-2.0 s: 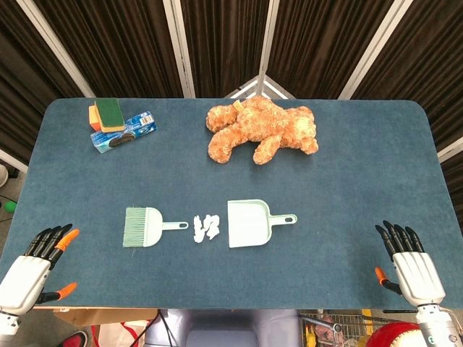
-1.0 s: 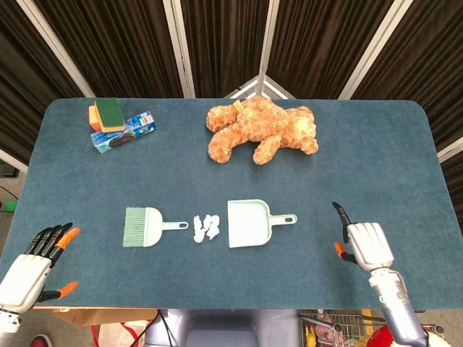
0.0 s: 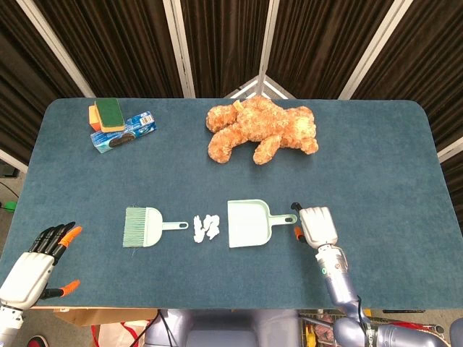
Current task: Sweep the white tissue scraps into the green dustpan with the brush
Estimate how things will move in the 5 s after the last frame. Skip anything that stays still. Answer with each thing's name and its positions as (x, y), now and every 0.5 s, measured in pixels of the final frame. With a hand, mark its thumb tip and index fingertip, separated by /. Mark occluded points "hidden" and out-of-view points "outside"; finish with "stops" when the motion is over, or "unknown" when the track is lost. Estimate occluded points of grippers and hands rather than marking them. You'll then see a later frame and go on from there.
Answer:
green hand brush: (148, 227) (148, 227) (148, 227) (148, 227) (148, 227) (148, 227) (148, 227) (148, 227) (148, 227) (150, 227) (160, 225)
green dustpan: (253, 223) (253, 223) (249, 221) (255, 216) (257, 217) (259, 216) (260, 216) (262, 217) (262, 215) (264, 216) (265, 218)
left robot hand: (80, 281)/(82, 228) (78, 280)/(80, 227) (79, 282)/(82, 228) (85, 278)/(90, 224) (107, 249)/(113, 208) (135, 227)/(139, 205) (162, 232)/(166, 214) (169, 233)/(171, 218) (172, 234)/(173, 221) (173, 232)/(174, 221) (180, 230)/(182, 219)
right robot hand: (296, 228)/(292, 207) (292, 231)/(289, 216) (287, 229)/(286, 215) (293, 226)/(292, 212) (295, 224)/(294, 211) (296, 223)/(295, 210) (298, 223)/(296, 210) (300, 224)/(299, 211) stops

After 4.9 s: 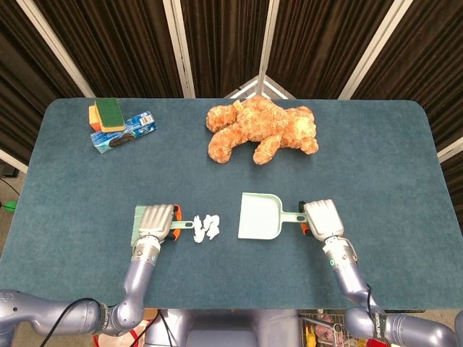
green hand brush: (156, 226) (176, 225) (199, 224) (230, 225) (251, 218) (222, 198) (194, 188) (170, 190) (158, 195) (152, 202) (163, 216)
green dustpan: (265, 216) (265, 225) (264, 228) stops
white tissue scraps: (206, 228) (206, 228) (213, 228) (241, 228) (264, 230) (260, 229) stops
left robot hand: (178, 230)/(179, 220) (191, 228)/(194, 217) (214, 227)/(216, 216) (243, 228)/(245, 217) (263, 221)/(263, 209) (232, 203)/(233, 191) (203, 191)/(204, 180) (176, 196)/(179, 184) (164, 199)/(177, 171) (157, 202)/(177, 156) (141, 211)/(156, 160)
right robot hand: (303, 223)/(302, 210) (304, 231)/(301, 216) (303, 232)/(300, 218) (303, 233)/(300, 218) (305, 233)/(302, 218) (306, 232)/(299, 212) (316, 233)/(306, 201) (326, 229)/(317, 194) (332, 227)/(323, 192) (337, 223)/(328, 187) (341, 229)/(333, 192)

